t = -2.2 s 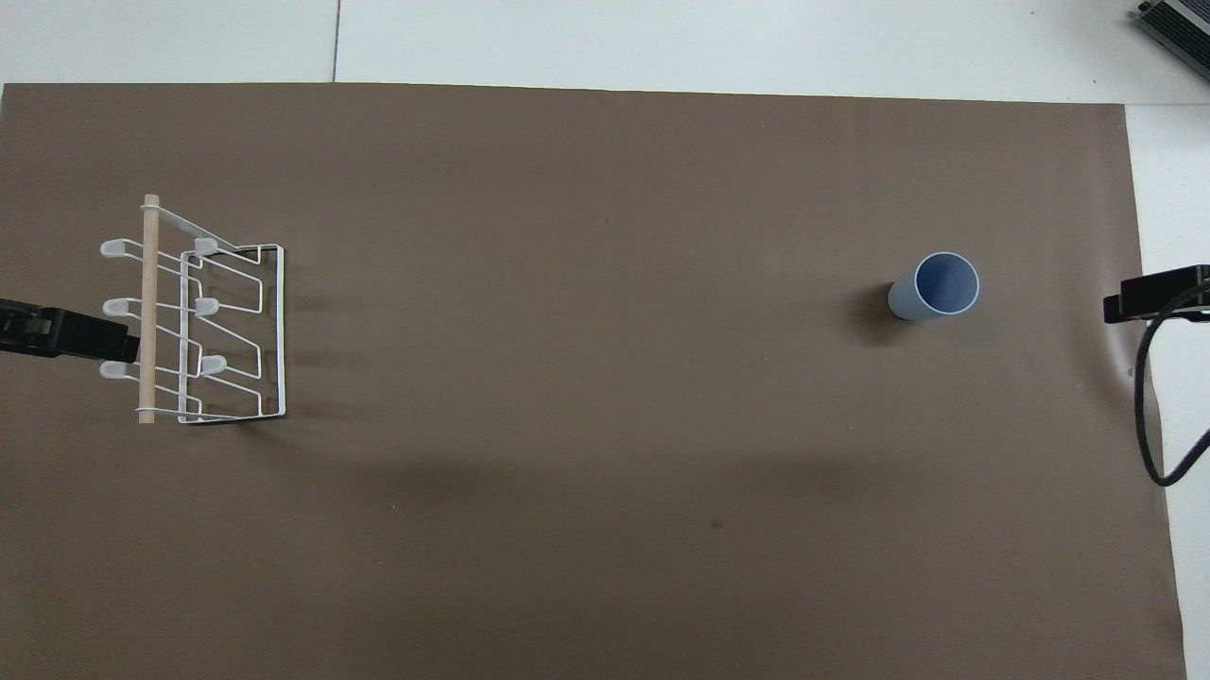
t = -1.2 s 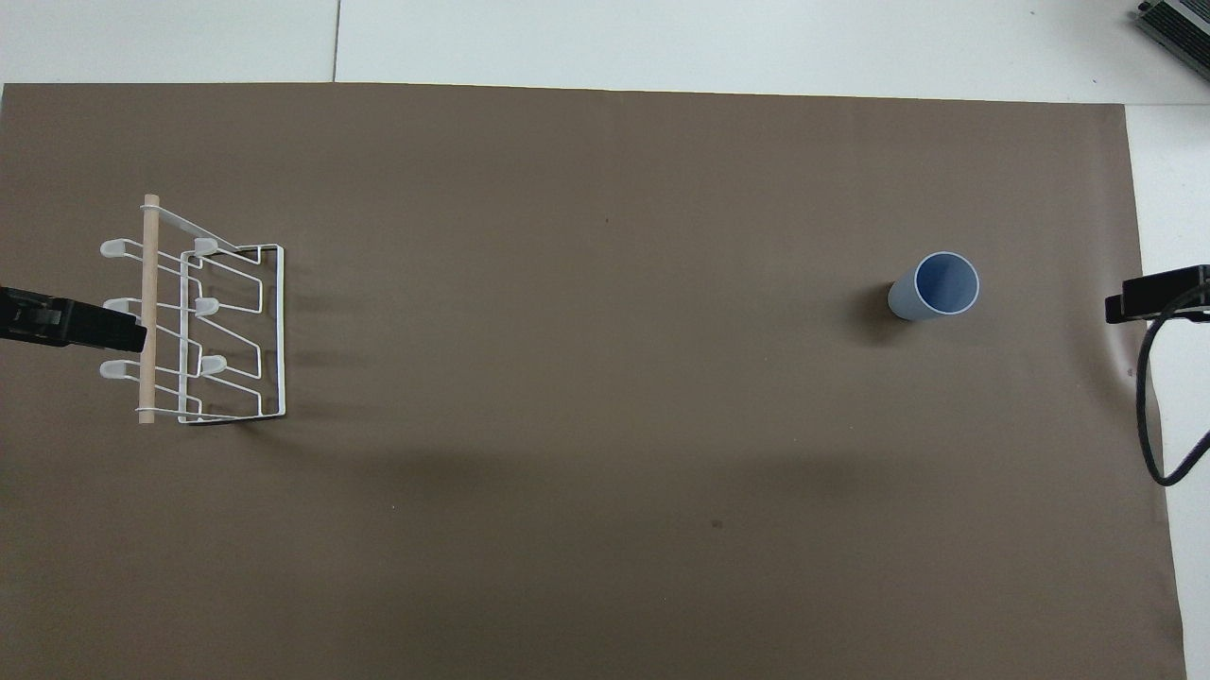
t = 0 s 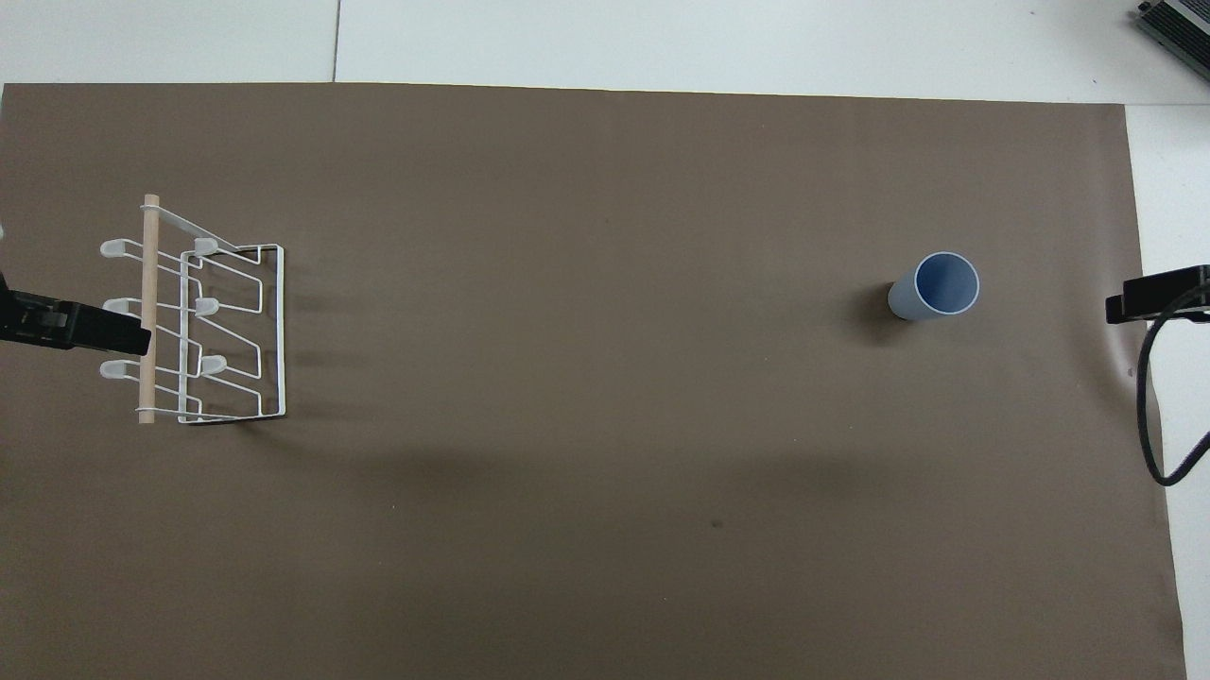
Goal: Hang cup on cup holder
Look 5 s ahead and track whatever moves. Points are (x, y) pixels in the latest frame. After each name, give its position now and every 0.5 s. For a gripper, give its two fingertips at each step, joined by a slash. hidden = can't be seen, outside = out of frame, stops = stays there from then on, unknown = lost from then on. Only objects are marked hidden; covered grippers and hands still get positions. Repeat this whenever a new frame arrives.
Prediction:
robot's right gripper: outside/(1116, 310) outside/(1125, 310) outside/(1136, 310) (1208, 321)/(1105, 316) (1093, 321)/(1003, 323) (1035, 301)/(953, 303) (993, 290)/(918, 292) (961, 287)/(890, 292) (944, 291)/(876, 295) (933, 297)/(868, 302) (902, 300)/(889, 301)

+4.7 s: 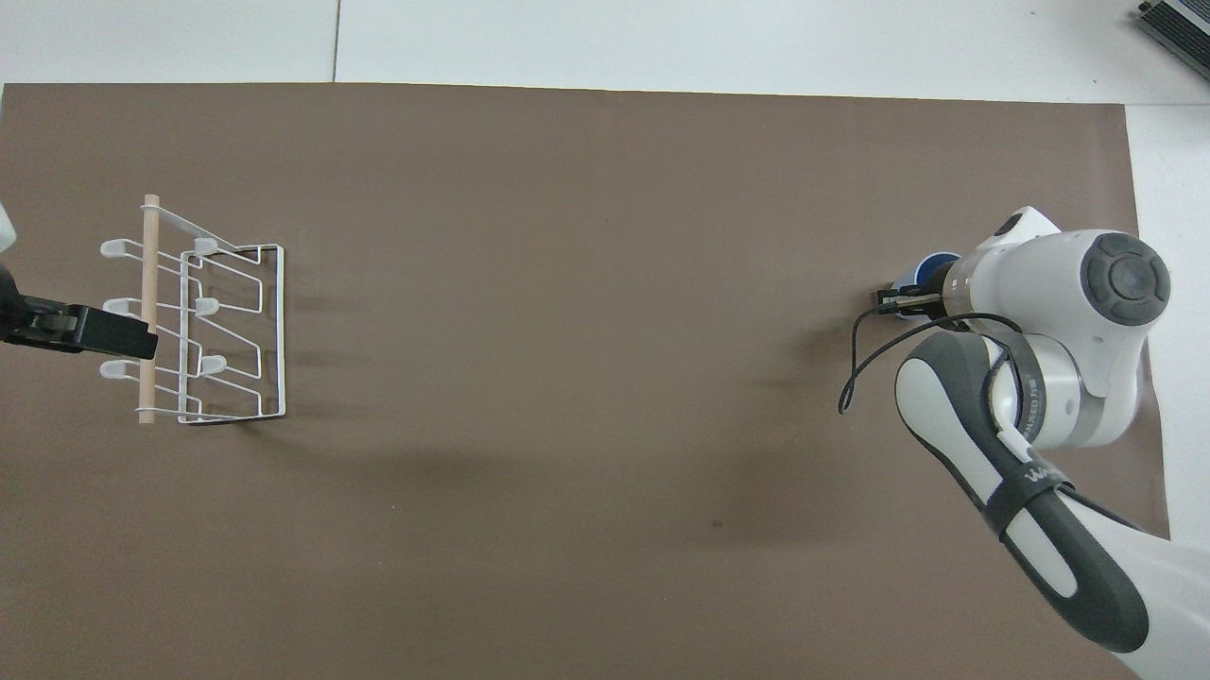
blue plastic cup: (936, 287) (932, 290) (936, 293) (960, 285) (980, 282) (1074, 304) (1102, 313) (1039, 315) (948, 322) (734, 388) (614, 403)
robot's left gripper: (143, 343)/(43, 333) (143, 343)/(44, 334) (148, 335)/(45, 343) (172, 288)/(85, 332) (218, 235)/(174, 320) (247, 205)/(232, 311) (261, 196)/(257, 310) (280, 206)/(275, 321) (310, 214)/(307, 331) (362, 236)/(357, 353) (400, 277)/(391, 392)
robot's right gripper: (919, 299)/(876, 302) (900, 299)/(896, 299) (900, 299)/(896, 299) (913, 295)/(909, 295) (993, 293)/(988, 293) (1056, 312)/(1050, 313) (1066, 315)/(1060, 316) (981, 322)/(976, 322) (809, 356)/(804, 356) (694, 393)/(689, 394) (571, 409)/(564, 409)

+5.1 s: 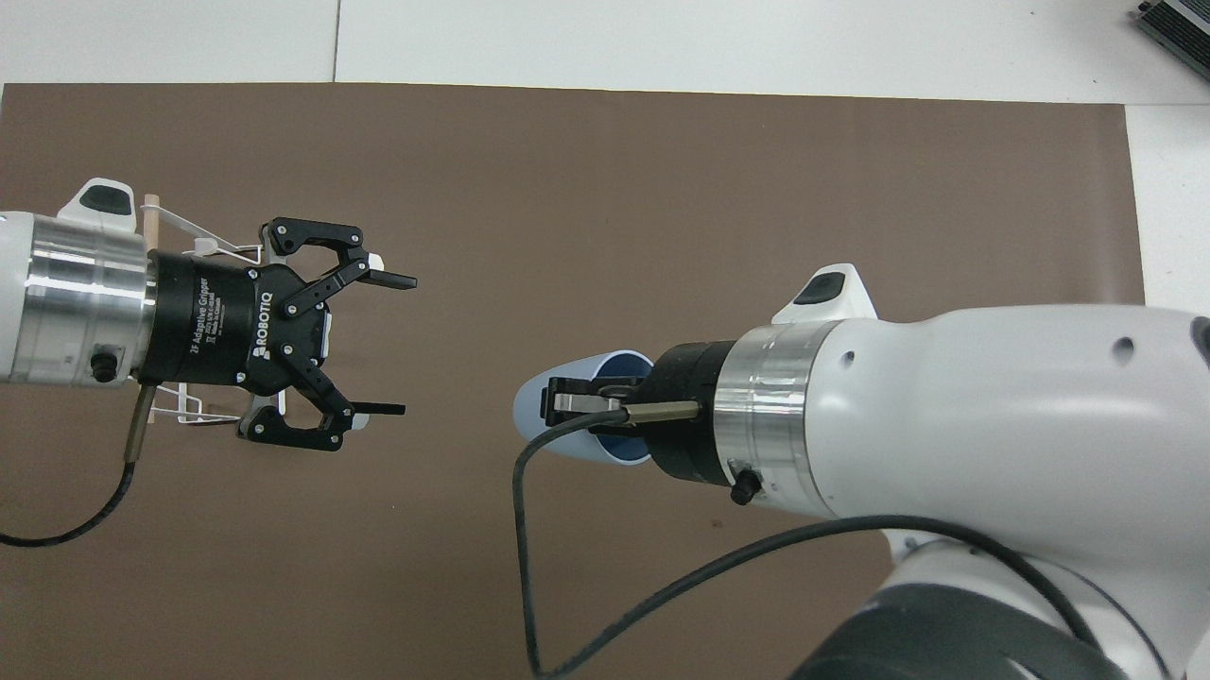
blue plastic cup: (590, 406) (511, 415) (474, 424) (469, 427) (469, 427) (469, 429) (469, 431) (461, 428) (419, 417) (324, 360) (261, 310)
robot's left gripper: (404, 285)/(394, 399) (422, 307)/(410, 422) (432, 339)/(413, 456) (401, 347)/(377, 464) (436, 363)/(410, 480) (449, 370)/(424, 483) (449, 380)/(431, 467) (442, 378)/(425, 465) (400, 372)/(383, 454) (304, 319)/(285, 395) (163, 208)/(138, 281)
robot's right gripper: (555, 403)/(549, 403) (462, 406)/(455, 405) (432, 409)/(425, 407) (431, 411)/(424, 409) (433, 411)/(426, 410) (434, 412)/(427, 410) (433, 415)/(426, 413) (460, 420)/(405, 404) (493, 429)/(388, 399) (499, 421)/(392, 399) (585, 370)/(486, 405)

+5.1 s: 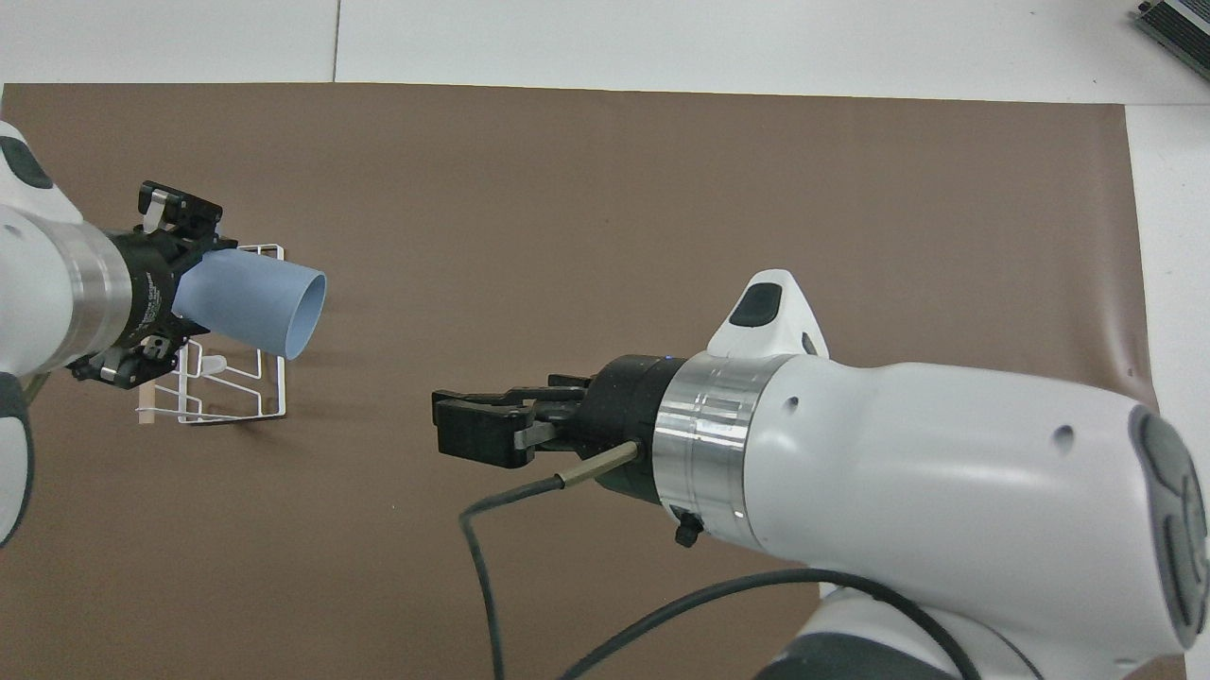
blue plastic cup: (251, 300) (155, 234) (148, 197) (159, 205) (168, 217) (183, 234) (194, 246) (210, 252) (231, 253) (234, 264) (234, 266)
robot's left gripper: (134, 192)/(103, 262) (94, 142)/(45, 197) (119, 128)/(69, 178) (130, 139)/(78, 186) (132, 144)/(79, 189) (144, 159)/(91, 202) (154, 175)/(102, 218) (156, 183)/(104, 225) (164, 180)/(96, 236) (172, 161)/(104, 220) (230, 130)/(179, 198)
robot's right gripper: (607, 359)/(513, 405) (704, 357)/(627, 423) (830, 358)/(749, 418) (962, 344)/(864, 385) (1081, 332)/(978, 355) (1082, 335)/(975, 342) (1120, 335)/(1013, 335) (1186, 329)/(1079, 330) (1193, 328)/(1085, 330) (1190, 333)/(1083, 332) (1192, 341)/(1084, 325)

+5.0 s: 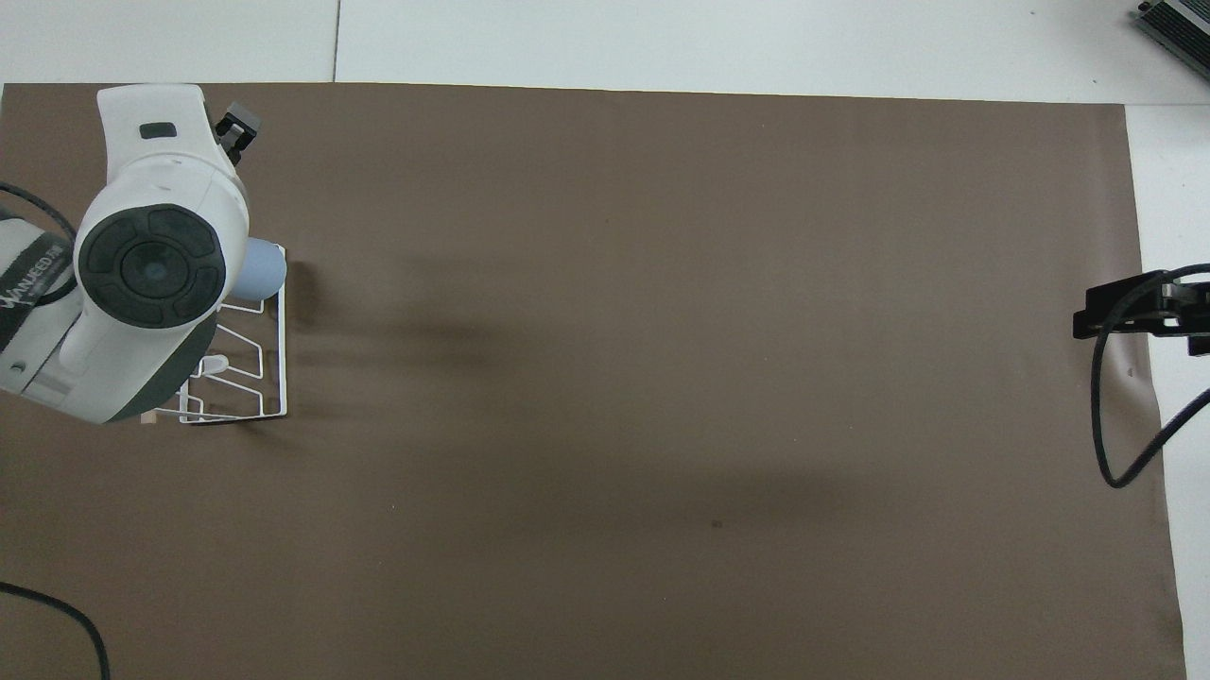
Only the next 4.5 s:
robot's left gripper: (224, 131)/(173, 199) (232, 84)/(190, 165) (147, 88)/(95, 178) (105, 161)/(18, 221) (96, 256)/outside (107, 308)/outside (148, 299)/(42, 298) (133, 286)/(26, 291) (142, 284)/(37, 290) (144, 286)/(41, 291)

